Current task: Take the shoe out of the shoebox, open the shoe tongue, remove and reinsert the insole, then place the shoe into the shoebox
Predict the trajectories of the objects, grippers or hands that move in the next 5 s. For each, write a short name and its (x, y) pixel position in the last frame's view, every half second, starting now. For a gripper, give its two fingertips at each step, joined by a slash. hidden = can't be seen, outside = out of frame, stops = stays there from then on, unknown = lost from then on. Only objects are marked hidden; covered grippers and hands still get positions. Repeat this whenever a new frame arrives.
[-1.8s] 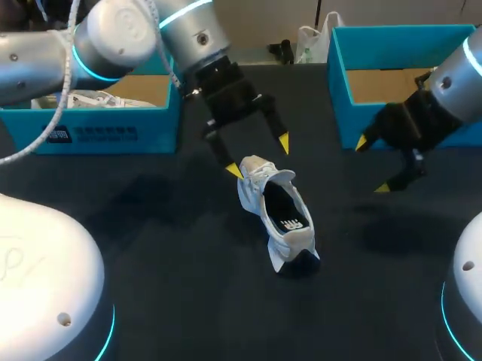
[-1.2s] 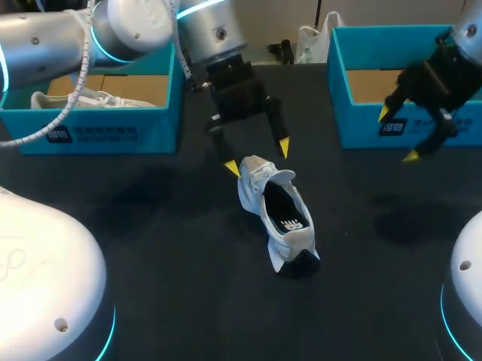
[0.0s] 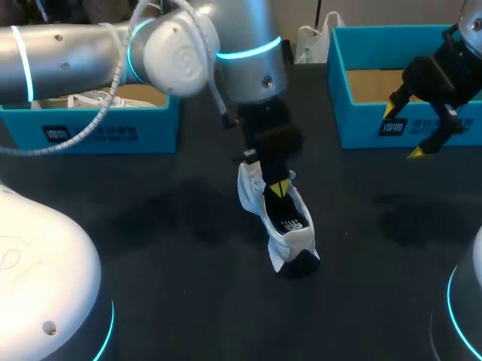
robot's left gripper: (280, 194)/(280, 195) (286, 205)/(285, 205) (289, 216)/(289, 216) (293, 219)/(293, 219) (300, 227)/(300, 227) (300, 241)/(300, 242) (301, 219)/(300, 219) (286, 204)/(285, 204) (289, 200)/(269, 207) (297, 198)/(260, 210) (300, 189)/(263, 203)

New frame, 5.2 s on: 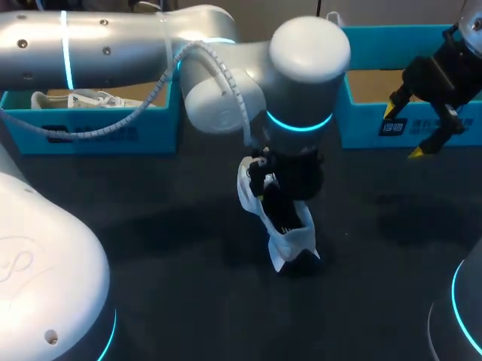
robot's left gripper: (299, 183)/(262, 197) (293, 167)/(256, 182) (280, 152)/(251, 164) (282, 168)/(262, 175) (283, 177)/(265, 182) (283, 180)/(266, 184) (285, 188)/(269, 193) (279, 186)/(272, 189) (285, 198)/(279, 200) (281, 195)/(274, 198) (280, 202)/(274, 206)

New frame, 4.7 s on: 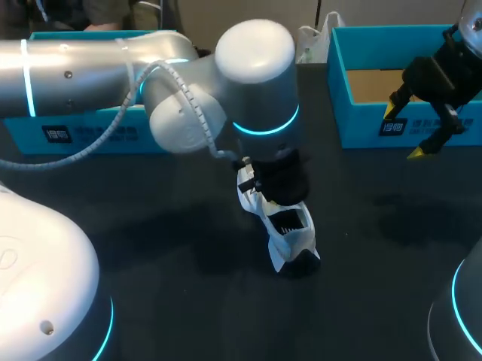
white sneaker: (279, 214) (279, 214) (279, 214) (279, 214) (279, 214) (279, 214) (279, 214) (279, 214) (279, 214) (278, 213) (275, 199)
robot's left gripper: (282, 197)/(276, 201) (280, 202)/(274, 206) (278, 187)/(265, 196) (287, 172)/(254, 197) (284, 188)/(264, 221) (279, 191)/(281, 228) (286, 221)/(303, 260) (294, 233)/(312, 272) (294, 233)/(310, 268) (298, 247)/(305, 262) (297, 251)/(300, 256)

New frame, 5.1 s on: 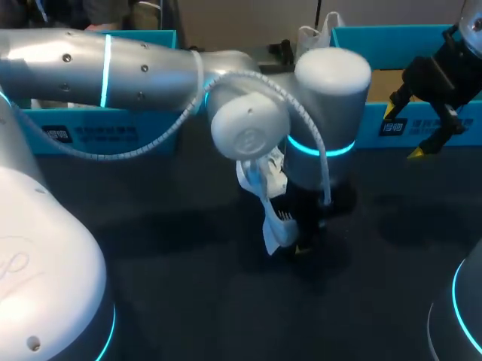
white sneaker: (274, 196) (270, 163) (265, 126) (227, 97) (172, 78) (121, 73) (81, 63) (59, 45) (63, 45) (62, 45) (38, 27)
robot's left gripper: (298, 245)/(300, 251) (293, 214)/(296, 220) (280, 178)/(281, 184) (237, 144)/(238, 149) (179, 114)/(180, 118) (131, 102)/(132, 105) (93, 87)/(95, 90) (76, 69)/(77, 71) (77, 69)/(78, 71) (67, 69)/(68, 71) (45, 49)/(46, 51)

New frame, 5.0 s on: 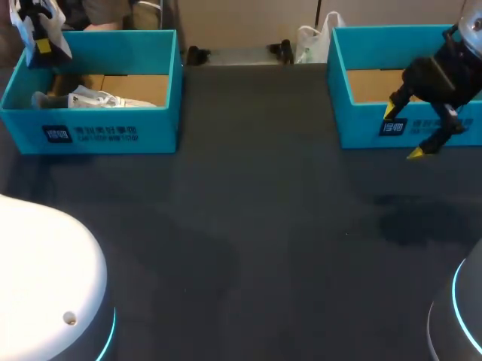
white sneaker: (38, 27) (44, 22) (51, 19) (62, 20) (71, 23) (72, 26) (73, 30) (75, 30) (84, 38) (93, 50) (100, 62)
robot's left gripper: (45, 49)/(46, 51) (38, 41)/(38, 44) (20, 37)/(17, 39) (17, 34)/(11, 37) (15, 37)/(8, 39) (9, 36)/(2, 37) (11, 33)/(4, 33) (14, 32)/(8, 31) (31, 43)/(25, 43) (37, 54)/(31, 54) (46, 64)/(40, 63)

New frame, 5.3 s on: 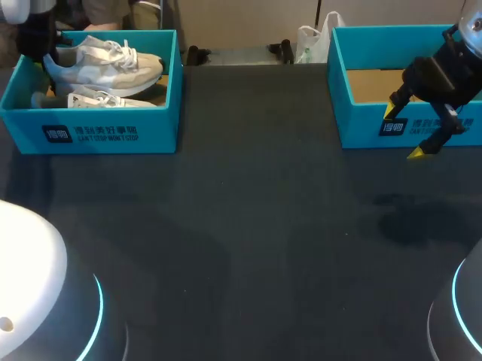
robot's left gripper: (51, 70)/(45, 70) (53, 76)/(48, 75) (55, 81)/(49, 80) (59, 80)/(48, 79) (60, 68)/(41, 67) (59, 53)/(32, 54) (49, 61)/(21, 60) (43, 85)/(12, 83) (45, 96)/(16, 93) (52, 107)/(21, 104) (55, 112)/(26, 110)

